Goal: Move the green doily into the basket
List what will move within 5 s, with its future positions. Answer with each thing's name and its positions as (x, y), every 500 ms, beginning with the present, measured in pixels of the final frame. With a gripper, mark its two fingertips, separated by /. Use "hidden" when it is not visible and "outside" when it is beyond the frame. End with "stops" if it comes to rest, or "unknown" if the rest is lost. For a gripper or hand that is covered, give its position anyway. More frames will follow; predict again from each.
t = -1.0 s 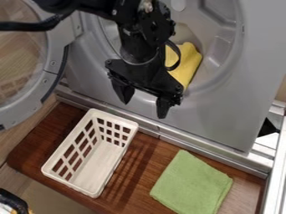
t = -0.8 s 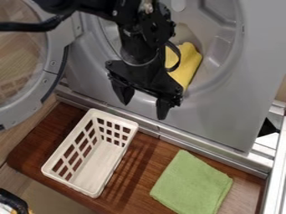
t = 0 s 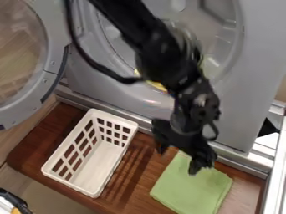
green cloth: (192, 186) (194, 186) (197, 186) (199, 187) (183, 178) (154, 136) (118, 125) (104, 152) (101, 159) (102, 161) (102, 162)
black robot gripper: (160, 154)/(192, 175) (178, 173)/(207, 191) (187, 176)/(202, 187) (191, 176)/(201, 185) (177, 163)/(185, 171) (146, 114)/(155, 122) (111, 106)/(119, 114) (97, 138)/(105, 146) (92, 140)/(106, 149) (89, 134)/(110, 146) (88, 130)/(113, 144)

